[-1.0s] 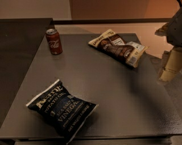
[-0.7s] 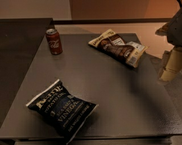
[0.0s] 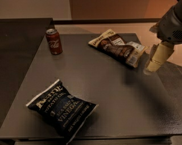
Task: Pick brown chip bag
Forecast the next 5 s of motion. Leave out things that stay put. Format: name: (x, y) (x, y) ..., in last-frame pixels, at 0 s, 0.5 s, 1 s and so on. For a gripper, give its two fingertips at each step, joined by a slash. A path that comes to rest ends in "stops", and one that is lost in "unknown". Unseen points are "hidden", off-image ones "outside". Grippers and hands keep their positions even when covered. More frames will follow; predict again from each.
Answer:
brown chip bag: (118, 48) (118, 48) (118, 48) (118, 48) (118, 48) (118, 48) (117, 48) (115, 46) (113, 44) (111, 38) (110, 31)
robot gripper: (147, 73)/(150, 30) (140, 68)/(146, 34) (133, 64)/(142, 39) (128, 61)/(138, 42) (126, 62)/(136, 45) (126, 62)/(135, 46) (125, 60)/(133, 49) (127, 57)/(131, 51) (129, 53)/(132, 50) (129, 46)/(132, 43) (129, 39)/(131, 36)

